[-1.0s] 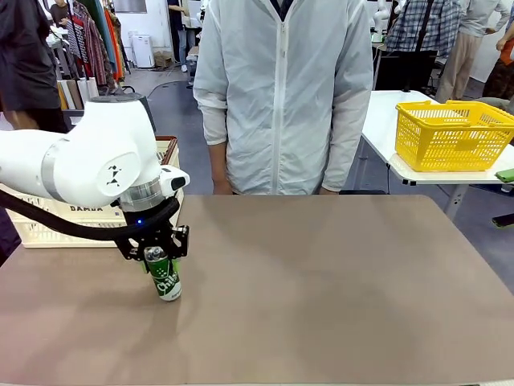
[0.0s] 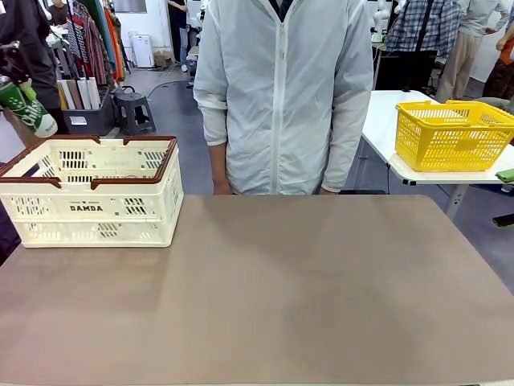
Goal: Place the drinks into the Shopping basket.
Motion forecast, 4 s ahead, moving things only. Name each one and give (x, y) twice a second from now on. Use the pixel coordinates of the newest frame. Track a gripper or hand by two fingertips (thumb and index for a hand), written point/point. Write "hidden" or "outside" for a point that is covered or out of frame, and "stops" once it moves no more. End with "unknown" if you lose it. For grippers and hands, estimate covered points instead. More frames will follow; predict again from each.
green and white soda can: (27, 107) (39, 119) (52, 143) (71, 188) (77, 201) hidden hidden hidden hidden
human hand on the left: (233, 210)/(228, 223) (233, 210)/(228, 223) (233, 210)/(228, 223) (233, 210)/(228, 223) (233, 210)/(228, 223) (232, 209)/(227, 222) (230, 209)/(226, 221) (228, 208)/(223, 221) (223, 209)/(219, 222)
robot's left gripper: (34, 100)/(7, 107) (42, 102)/(16, 109) (76, 152)/(54, 152) (81, 182)/(61, 180) (84, 196)/(64, 195) (87, 185)/(56, 185) (73, 116)/(49, 127) (1, 129)/(12, 149) outside

